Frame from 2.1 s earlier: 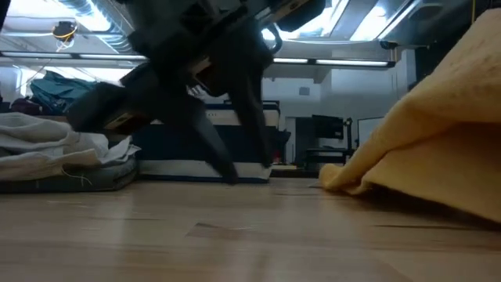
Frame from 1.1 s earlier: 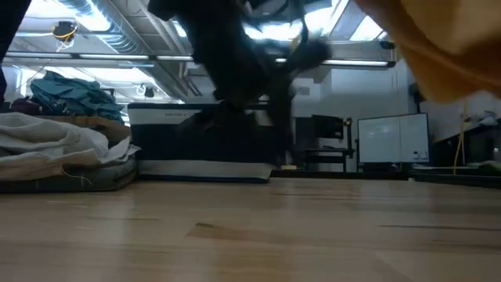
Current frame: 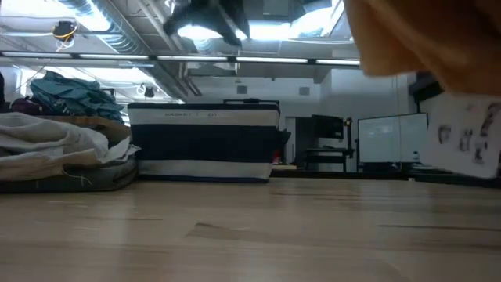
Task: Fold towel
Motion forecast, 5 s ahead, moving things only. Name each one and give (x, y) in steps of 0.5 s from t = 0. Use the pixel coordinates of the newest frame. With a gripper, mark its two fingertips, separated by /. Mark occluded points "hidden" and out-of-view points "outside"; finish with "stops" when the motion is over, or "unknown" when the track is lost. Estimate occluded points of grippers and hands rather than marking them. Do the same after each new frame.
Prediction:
yellow towel: (442, 43) (431, 74) (423, 114) (423, 125) (422, 136) (422, 148) (421, 159) (419, 160) (418, 160) stops
left gripper: (240, 46)/(250, 38) (233, 22)/(243, 13) (234, 16)/(243, 6) (234, 15)/(243, 6) (229, 19)/(239, 10) (221, 25)/(230, 17) (212, 31)/(222, 23) (217, 34)/(226, 27) (221, 37)/(231, 30) (232, 48)/(242, 42) (270, 92)/(282, 87)
right gripper: outside outside outside (438, 16)/(449, 21) (427, 42)/(437, 47) (408, 86)/(418, 89) (388, 129)/(398, 132) (393, 130)/(402, 131) (398, 130)/(406, 130) (401, 132)/(409, 131) (399, 137)/(408, 136)

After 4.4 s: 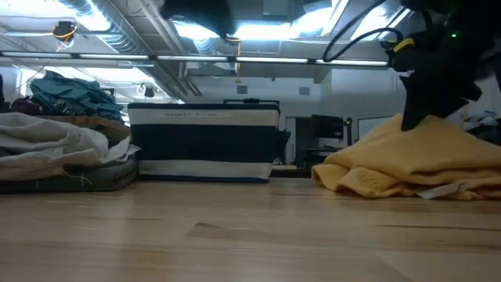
yellow towel: (416, 161) (416, 162) (415, 163) (415, 164) (415, 166) (416, 168) (417, 171) stops
left gripper: (225, 39)/(234, 33) (262, 83)/(274, 78) (300, 127)/(314, 123) (330, 163)/(345, 160) (329, 166)/(342, 162) (335, 169)/(349, 164) (342, 172)/(359, 166) (349, 175)/(369, 168) (350, 112)/(363, 106) (330, 137)/(349, 125) (312, 145)/(331, 136)
right gripper: (402, 131)/(409, 130) (399, 136)/(408, 135) (397, 140)/(407, 140) (392, 142)/(405, 143) (381, 132)/(400, 135) (386, 138)/(408, 141) (395, 148)/(419, 151) (404, 159)/(431, 160) (395, 115)/(415, 127) (393, 114)/(412, 127) (436, 154)/(462, 158)

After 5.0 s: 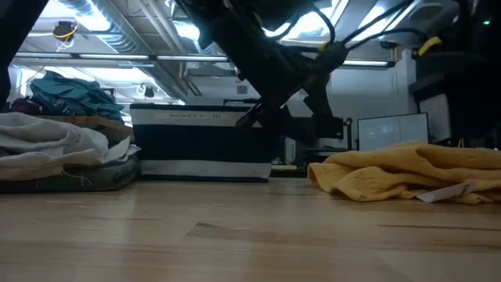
yellow towel: (415, 173) (398, 174) (381, 174) (359, 174) (328, 174) (297, 173) stops
left gripper: (312, 145)/(331, 136) (284, 161)/(308, 152) (257, 178)/(284, 168) (231, 181)/(258, 172) (208, 165)/(229, 159) (185, 149)/(199, 146) (162, 97)/(176, 92) (113, 50)/(127, 41) (100, 53)/(116, 40) (125, 89)/(142, 70) (165, 118)/(189, 102)
right gripper: (436, 154)/(462, 158) (426, 159)/(452, 164) (417, 163)/(441, 169) (403, 160)/(427, 169) (382, 144)/(405, 161) (361, 128)/(384, 154) (375, 138)/(397, 160) (383, 142)/(402, 164) (384, 143)/(404, 166) (384, 145)/(407, 168) (383, 159)/(414, 184)

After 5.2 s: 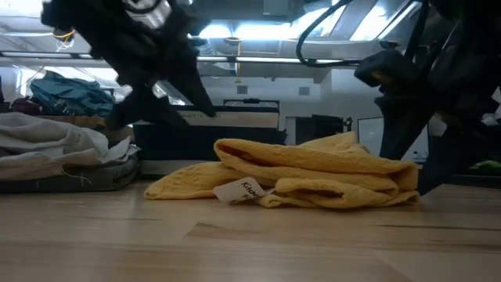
yellow towel: (297, 173) (284, 172) (271, 172) (259, 144) (226, 90) (175, 58) (118, 59) (69, 65) (58, 80) (55, 98) (59, 116)
white towel: (51, 147) (51, 147) (51, 147) (51, 147) (51, 147) (51, 147) (51, 147) (51, 147) (51, 148) (51, 152) (49, 161)
left gripper: (187, 127)/(214, 116) (189, 146)/(216, 136) (191, 165)/(218, 155) (196, 142)/(220, 124) (169, 89)/(190, 62) (116, 55)/(133, 24) (61, 59)/(74, 27) (13, 70)/(25, 39) (4, 89)/(16, 58) (4, 105)/(15, 74) (4, 121)/(12, 90)
right gripper: (381, 169)/(419, 195) (367, 165)/(394, 188) (353, 161)/(370, 180) (328, 120)/(338, 140) (293, 56)/(295, 78) (237, 12)/(236, 31) (160, 8)/(161, 27) (90, 17)/(93, 37) (63, 43)/(69, 67) (54, 62)/(73, 92) (53, 91)/(84, 131)

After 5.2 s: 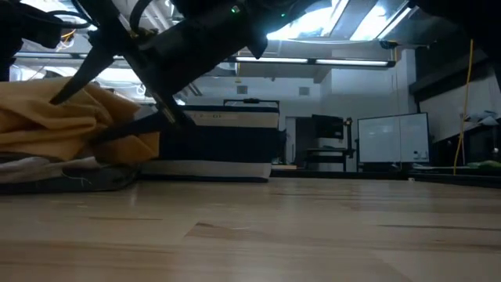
yellow towel: (61, 121) (63, 123) (63, 123) (62, 124) (59, 132) (56, 144) (56, 141) (59, 138) (67, 138) (75, 137) (149, 131)
white towel: (49, 164) (49, 166) (49, 166) (48, 167) (44, 170) (38, 176) (38, 175) (41, 174) (50, 175) (59, 177) (135, 177)
dark gray towel: (63, 181) (63, 181) (63, 181) (62, 181) (61, 182) (58, 185) (58, 185) (61, 185) (68, 187) (75, 188) (130, 195)
left gripper: (4, 125)/(12, 94) (4, 125)/(12, 96) (0, 124)/(5, 94) (3, 126)/(12, 99) (0, 133)/(10, 109) (0, 149)/(4, 125) (0, 149)/(6, 125) (4, 151)/(14, 129) (14, 157)/(29, 137) (23, 162)/(45, 145) (67, 155)/(93, 137)
right gripper: (51, 103)/(88, 143) (63, 76)/(110, 114) (98, 77)/(128, 110) (69, 57)/(100, 90) (72, 96)/(106, 124) (78, 121)/(117, 149) (98, 123)/(136, 147) (121, 116)/(157, 136) (151, 94)/(183, 112) (181, 73)/(208, 89) (227, 72)/(250, 81)

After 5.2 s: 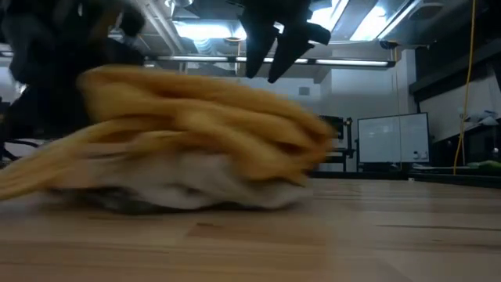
yellow towel: (196, 127) (207, 124) (207, 124) (207, 124) (207, 124) (208, 122) (210, 111) (204, 104) (191, 105) (184, 106) (184, 106)
white towel: (184, 177) (200, 171) (200, 171) (200, 171) (200, 171) (201, 171) (191, 189) (183, 201) stops
dark gray towel: (164, 200) (180, 201) (180, 201) (180, 201) (180, 201) (180, 201) (187, 207) (190, 211) (188, 210) stops
left gripper: (94, 149)/(121, 129) (171, 53)/(178, 32) (182, 51)/(187, 34) (145, 56)/(150, 37) (86, 75)/(98, 64) (51, 138)/(76, 127) (52, 154)/(81, 138) (57, 123)/(84, 107) (53, 93)/(80, 77) (45, 76)/(70, 60) (35, 78)/(59, 63)
right gripper: (250, 78)/(271, 82) (294, 72)/(312, 73) (287, 40)/(307, 52) (284, 42)/(299, 56) (270, 68)/(284, 74) (260, 111)/(278, 115) (293, 117)/(315, 121) (326, 94)/(348, 102) (346, 74)/(366, 89) (359, 63)/(377, 81) outside

